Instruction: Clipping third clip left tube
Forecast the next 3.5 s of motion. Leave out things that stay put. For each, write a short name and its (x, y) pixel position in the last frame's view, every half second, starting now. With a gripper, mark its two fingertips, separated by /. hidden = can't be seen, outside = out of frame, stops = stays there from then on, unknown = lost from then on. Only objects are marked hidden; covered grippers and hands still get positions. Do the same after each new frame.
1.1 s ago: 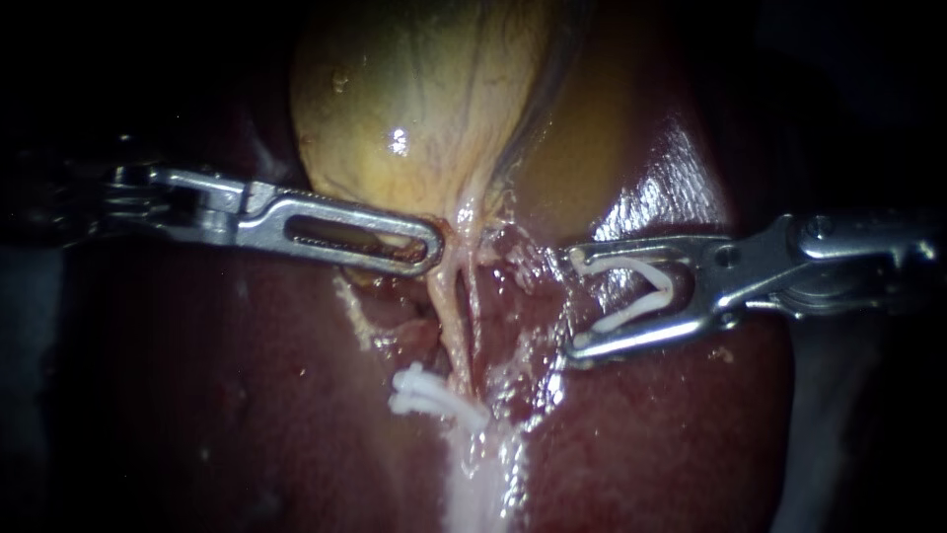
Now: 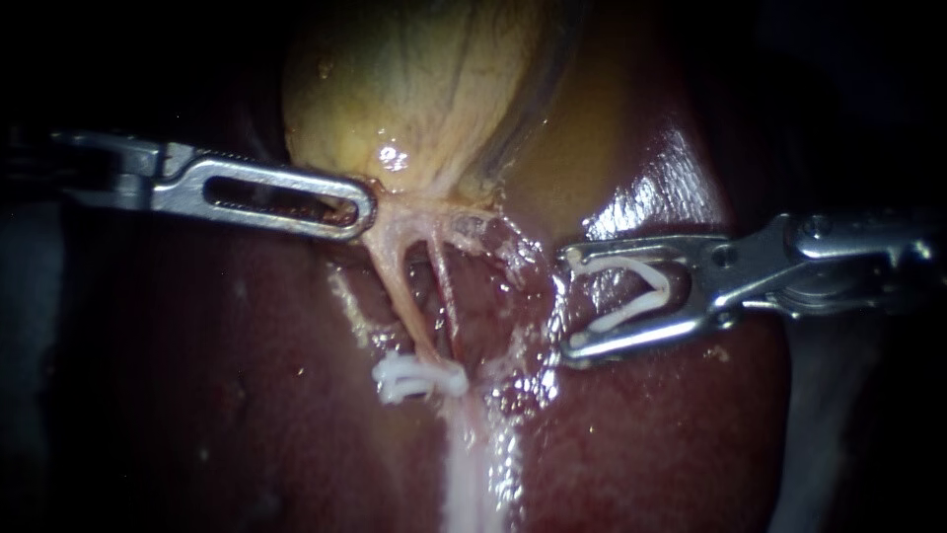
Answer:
white surgical clip: (621, 290) (539, 301) (467, 312) (432, 325) (402, 326) (392, 314) (385, 308) (377, 302)
right gripper: (565, 255)/(564, 354) (488, 265)/(482, 360) (421, 275)/(410, 368) (392, 290)/(372, 379) (367, 301)/(342, 375) (354, 286)/(333, 360) (344, 287)/(326, 341) (333, 288)/(318, 322)

